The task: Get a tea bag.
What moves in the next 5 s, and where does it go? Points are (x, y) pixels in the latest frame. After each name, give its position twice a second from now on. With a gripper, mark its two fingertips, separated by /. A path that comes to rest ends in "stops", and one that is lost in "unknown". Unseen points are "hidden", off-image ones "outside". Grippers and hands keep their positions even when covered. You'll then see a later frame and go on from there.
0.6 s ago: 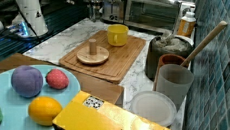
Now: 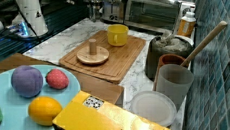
tea bag with paper tag: (166, 39) (166, 39) (166, 39) (166, 39) (166, 39) (166, 40) (165, 39) (164, 36) (163, 33) (159, 18) (150, 6)
black robot gripper: outside outside outside (142, 20)/(162, 18) (152, 31)/(172, 28) (159, 39)/(175, 36) (163, 41)/(173, 40) (163, 36)/(170, 35) (164, 31)/(167, 31) (163, 18)/(166, 18) outside

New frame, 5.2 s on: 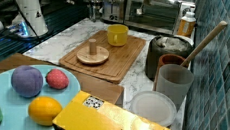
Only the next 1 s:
tea bag with paper tag: (147, 1) (137, 1) (127, 1)

